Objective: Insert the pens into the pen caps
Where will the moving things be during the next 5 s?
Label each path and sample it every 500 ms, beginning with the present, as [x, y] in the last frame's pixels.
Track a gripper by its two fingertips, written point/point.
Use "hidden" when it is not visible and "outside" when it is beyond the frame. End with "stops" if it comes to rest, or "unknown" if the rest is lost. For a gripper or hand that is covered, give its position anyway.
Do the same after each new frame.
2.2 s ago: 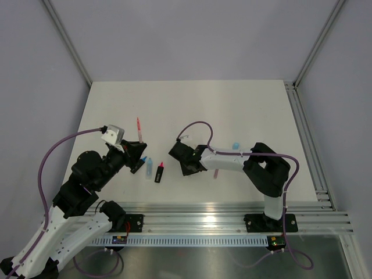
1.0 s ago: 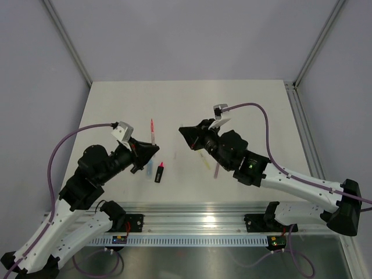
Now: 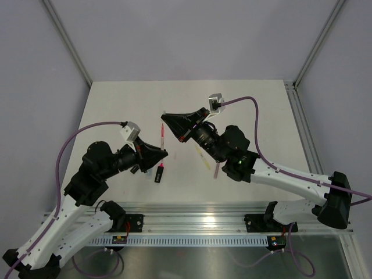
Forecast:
thin orange-red pen: [162, 144] [162, 144] [162, 144] [162, 144] [163, 145] [168, 149] [172, 155] [174, 158] [175, 160] [178, 176] [187, 177]
clear pen cap: [164, 115] [164, 115] [163, 116] [162, 118] [163, 123] [169, 130] [174, 137] [177, 140] [178, 143] [176, 158] hidden
robot's left gripper: [167, 151]/[168, 152] [166, 151]/[167, 152] [166, 151]/[167, 152] [166, 151]/[167, 152] [167, 151]/[168, 152] [170, 156]/[171, 157] [175, 162]/[176, 163] [176, 167]/[176, 168] [177, 167]/[177, 168] [172, 158]/[178, 164] [158, 159]/[170, 169]
robot's right gripper: [164, 114]/[164, 114] [164, 114]/[164, 114] [162, 117]/[162, 116] [162, 118]/[163, 117] [163, 122]/[164, 122] [169, 130]/[170, 130] [175, 137]/[175, 137] [177, 143]/[177, 143] [177, 144]/[178, 144] [179, 159]/[179, 159] [187, 159]/[188, 159]

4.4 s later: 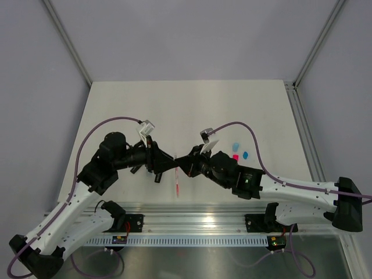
thin orange-red pen: [177, 176] [186, 177] [188, 176] stops
clear pen cap: [176, 158] hidden hidden hidden hidden hidden [184, 162] stops
thin yellow pen: hidden hidden hidden hidden hidden hidden [203, 158] [203, 158] [202, 156] [196, 157] [188, 163]
robot's left gripper: [174, 159]/[178, 164] [159, 159]/[171, 169] [151, 155]/[166, 166] [147, 153]/[163, 164] [147, 153]/[163, 163] [147, 153]/[163, 163] [147, 153]/[163, 163] [147, 153]/[163, 163] [147, 153]/[163, 163] [153, 154]/[166, 166] [169, 157]/[177, 165]
robot's right gripper: [177, 159]/[177, 159] [186, 157]/[187, 157] [184, 159]/[184, 159] [184, 162]/[186, 162] [184, 162]/[189, 161] [191, 152]/[196, 151] [202, 157]/[208, 155] [204, 164]/[208, 162] [205, 162]/[205, 162] [196, 154]/[196, 154] [195, 172]/[195, 172]

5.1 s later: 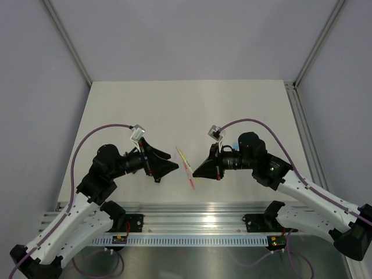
thin yellow pen: [187, 164] [185, 166] [182, 169] [172, 157] [166, 134] [171, 131] [175, 131] [177, 130] [181, 131] [189, 135] [195, 143]
robot's left gripper: [171, 156]/[178, 165] [179, 159]/[181, 164] [181, 160]/[181, 161] [171, 150]/[171, 151] [161, 127]/[162, 127] [165, 125]/[166, 125] [171, 127]/[172, 128] [172, 126]/[173, 127] [177, 127]/[193, 140] [167, 141]/[180, 156] [170, 164]/[179, 177]
robot's right gripper: [194, 173]/[194, 173] [188, 177]/[188, 177] [186, 178]/[186, 178] [187, 170]/[191, 161] [188, 152]/[190, 156] [183, 133]/[181, 141] [178, 123]/[176, 132] [182, 119]/[181, 121] [186, 115]/[185, 116] [198, 113]/[198, 114] [189, 129]/[190, 129]

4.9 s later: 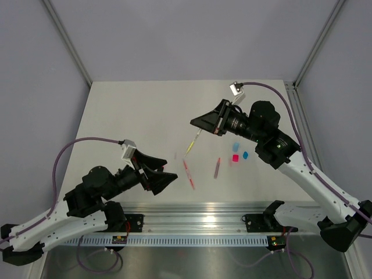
thin yellow pen: [194, 141] [196, 149] [197, 156] [194, 161] [187, 163] [173, 161] [162, 160] [153, 160] [149, 161] stops
robot's left gripper: [167, 162]/[177, 174] [181, 166]/[191, 177] [192, 163]/[199, 171] [196, 164]/[199, 167] [197, 166]/[197, 166] [182, 166]/[182, 166] [153, 158]/[154, 158] [152, 163]/[152, 163] [154, 165]/[154, 165] stops
robot's right gripper: [192, 121]/[193, 121] [190, 142]/[190, 142] [188, 145]/[189, 145] [184, 150]/[185, 149] [183, 150]/[184, 150] [186, 151]/[194, 145] [190, 150]/[193, 150] [176, 147]/[182, 148] [173, 148]/[178, 148] [174, 154]/[179, 154] [174, 155]/[177, 155]

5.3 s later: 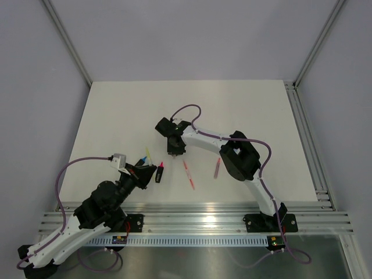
thin yellow pen: [151, 162] [151, 162] [162, 164] [177, 161] [181, 158] [182, 157] [182, 157] [182, 158] [181, 159] [184, 166] [185, 174]
clear pen cap: [175, 156] hidden [188, 125] [191, 127] [191, 129] [188, 131] [186, 134] [186, 137] [185, 140] [188, 147] [190, 157]
robot's left gripper: [155, 165]/[155, 166] [154, 165]/[155, 165] [165, 166]/[165, 166] [184, 163]/[184, 164] [186, 163]/[186, 163] [186, 161]/[186, 162] [186, 162]/[186, 162] [185, 161]/[185, 162] [186, 163]/[186, 163] [189, 169]/[189, 169] [188, 179]/[188, 179]
robot's right gripper: [174, 154]/[177, 154] [173, 152]/[173, 152] [180, 130]/[180, 130] [194, 124]/[194, 124] [195, 124]/[195, 124] [190, 128]/[190, 128] [187, 129]/[187, 129] [186, 134]/[186, 134] [187, 139]/[187, 139] [188, 146]/[188, 146] [190, 157]/[190, 157]

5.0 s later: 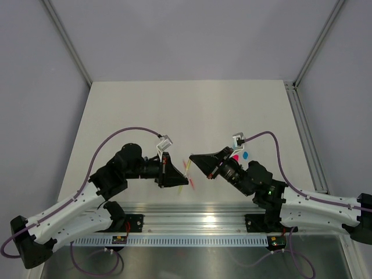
thin yellow pen: [185, 175] [183, 176] [180, 169] [176, 139] [173, 148] [173, 151] [174, 151] [178, 152] [184, 152] [192, 150] [196, 167]
clear pen cap: [191, 158] [187, 158] [184, 151] [177, 120] [173, 129] [173, 132] [174, 132] [180, 134] [185, 135] [193, 135] [196, 153]
robot's left gripper: [188, 179]/[188, 179] [186, 180]/[186, 180] [182, 178]/[182, 178] [183, 144]/[183, 144] [178, 152]/[178, 152] [178, 154]/[178, 154] [179, 154]/[179, 154] [183, 157]/[183, 157] [186, 158]/[186, 158] [181, 156]/[188, 162] [165, 158]/[177, 164]
robot's right gripper: [190, 158]/[190, 158] [189, 159]/[189, 159] [188, 160]/[188, 160] [183, 195]/[183, 195] [190, 171]/[196, 166] [179, 141]/[187, 137] [176, 144]/[182, 141] [177, 139]/[181, 137] [178, 140]/[181, 139] [189, 137]/[189, 137] [196, 155]/[196, 155]

